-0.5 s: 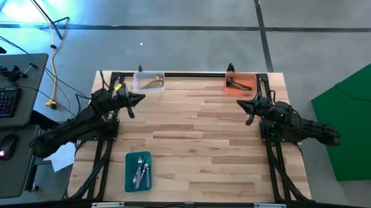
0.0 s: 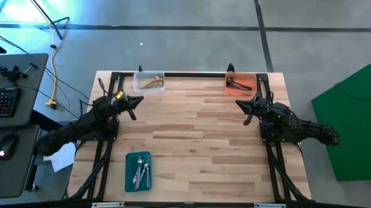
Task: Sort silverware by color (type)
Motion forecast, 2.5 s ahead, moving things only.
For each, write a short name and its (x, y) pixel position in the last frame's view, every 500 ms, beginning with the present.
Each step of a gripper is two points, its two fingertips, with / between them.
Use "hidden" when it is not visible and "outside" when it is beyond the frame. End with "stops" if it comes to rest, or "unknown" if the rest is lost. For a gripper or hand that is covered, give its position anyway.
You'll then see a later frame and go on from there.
robot's right gripper: (236, 101)/(236, 101) (240, 94)/(240, 94) stops

